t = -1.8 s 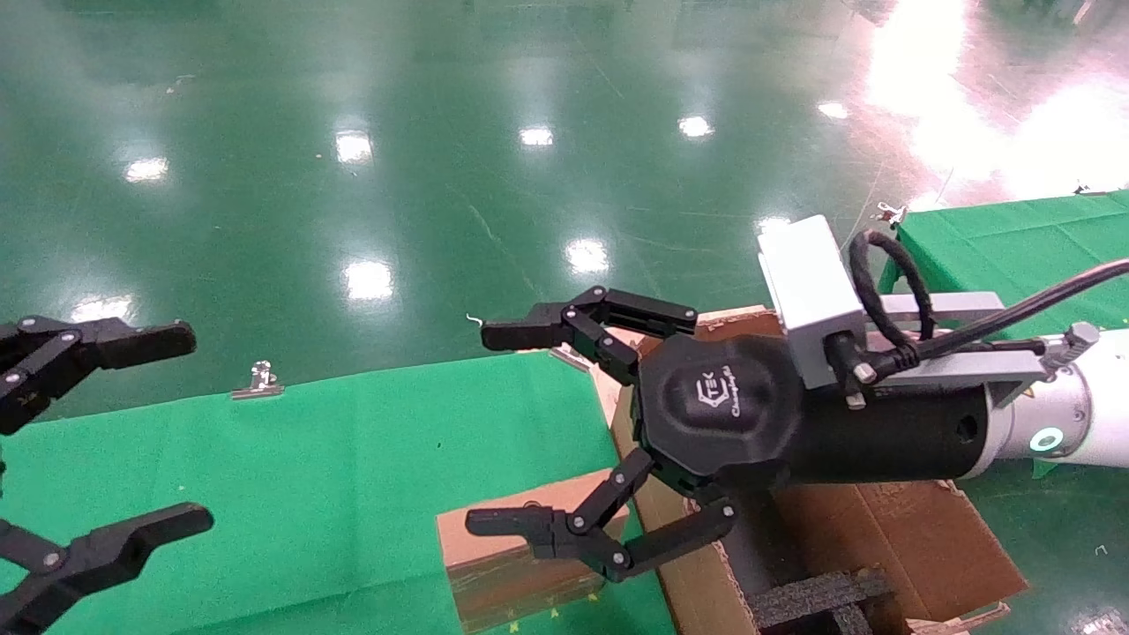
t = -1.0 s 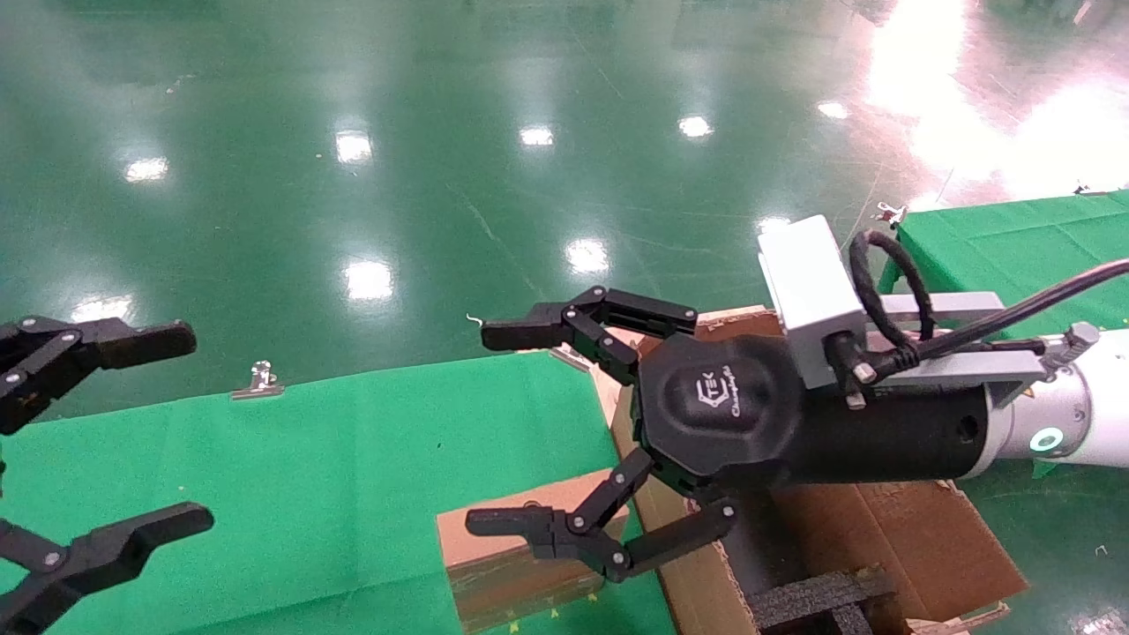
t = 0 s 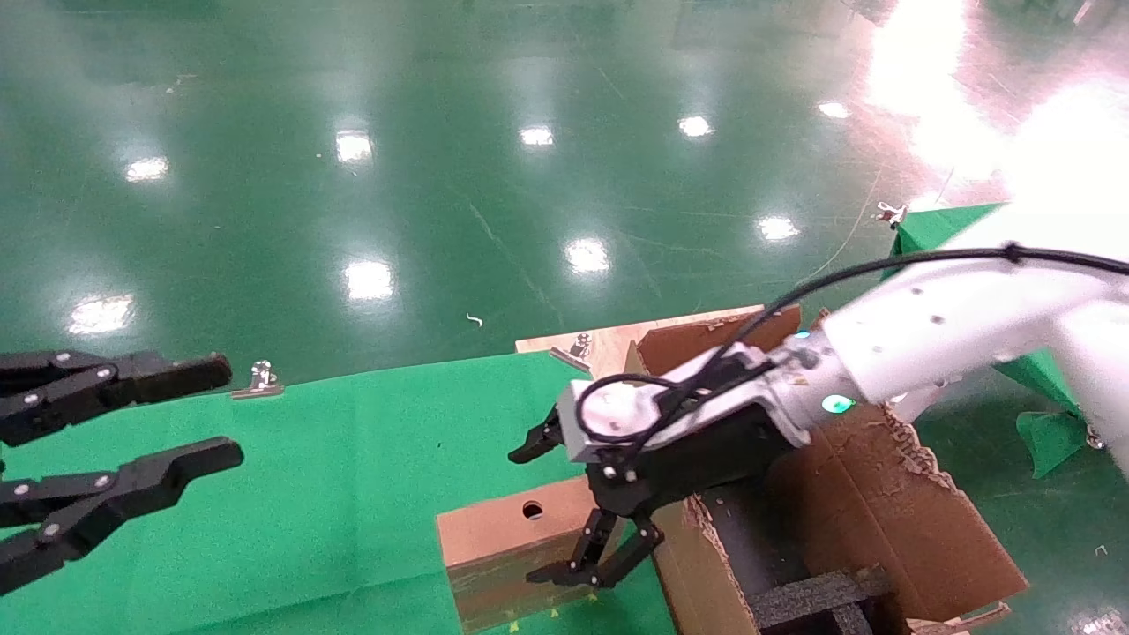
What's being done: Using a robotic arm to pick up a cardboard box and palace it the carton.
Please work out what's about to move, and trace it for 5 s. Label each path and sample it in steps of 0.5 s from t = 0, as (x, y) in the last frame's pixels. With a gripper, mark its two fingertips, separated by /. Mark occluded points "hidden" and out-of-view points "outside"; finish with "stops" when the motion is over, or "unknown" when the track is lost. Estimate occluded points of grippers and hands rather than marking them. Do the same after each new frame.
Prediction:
small cardboard box with round hole: (531, 549) (531, 549) (531, 549) (531, 549) (527, 515) (524, 482) (582, 305) (770, 317) (846, 375) (866, 397) (882, 407)
robot's left gripper: (140, 463)/(128, 380) (146, 431)/(142, 405) (146, 429)/(142, 406) (142, 454)/(132, 386) (124, 494)/(107, 361) (111, 513)/(92, 352) stops
robot's right gripper: (533, 556)/(518, 464) (566, 558)/(537, 481) (577, 555)/(544, 481) (570, 552)/(542, 488) (558, 540)/(543, 504) (555, 429)/(548, 406) (623, 283)/(619, 260) (805, 299)/(804, 277) (883, 368)/(883, 347) (876, 365)/(883, 348) (893, 384)/(910, 377)

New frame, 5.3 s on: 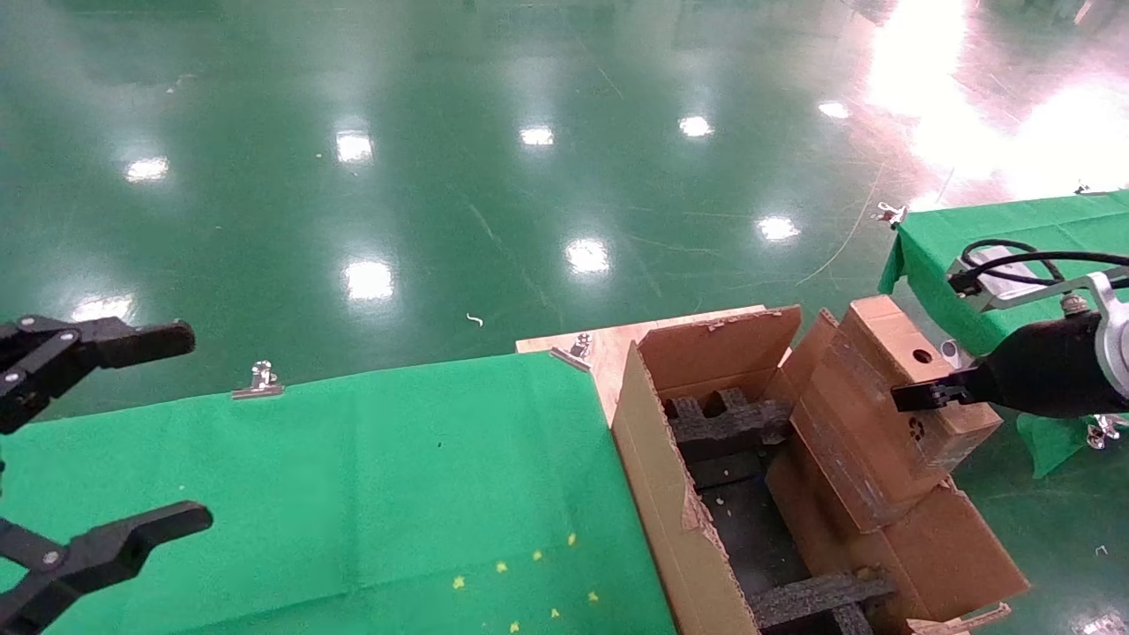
small cardboard box with round hole: (891, 413) (882, 420) (862, 441) (847, 458) (840, 473) (834, 489) (829, 504) (826, 510) (826, 510) (814, 514) (803, 519)
robot's right gripper: (898, 387)/(915, 382) (888, 397)/(906, 393) (865, 421)/(881, 417) (849, 439)/(865, 435) (837, 459)/(852, 454) (829, 482)/(843, 478) (821, 504)/(835, 500) (818, 511)/(832, 507) (814, 507)/(835, 500) (808, 483)/(849, 471) (741, 353)/(794, 338)

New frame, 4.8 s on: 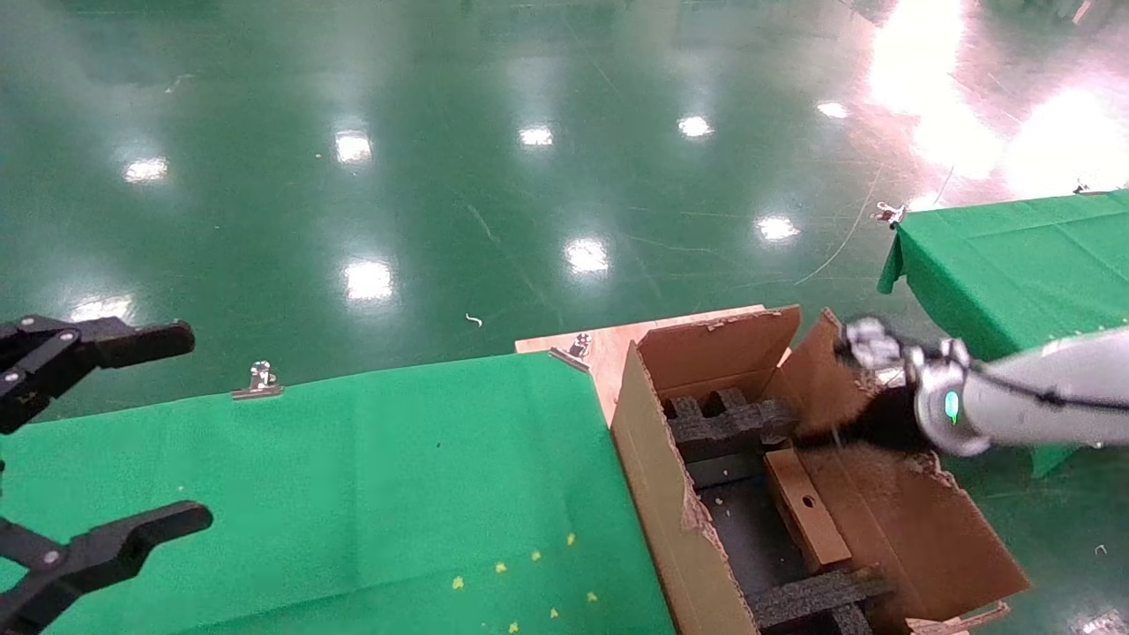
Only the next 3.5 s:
robot's right gripper: (784, 413)/(834, 398) (660, 294)/(715, 285) (605, 279)/(658, 275) (547, 323)/(594, 301) (499, 372)/(537, 321) (478, 425)/(501, 332) (493, 484)/(499, 341) (496, 493)/(501, 343)

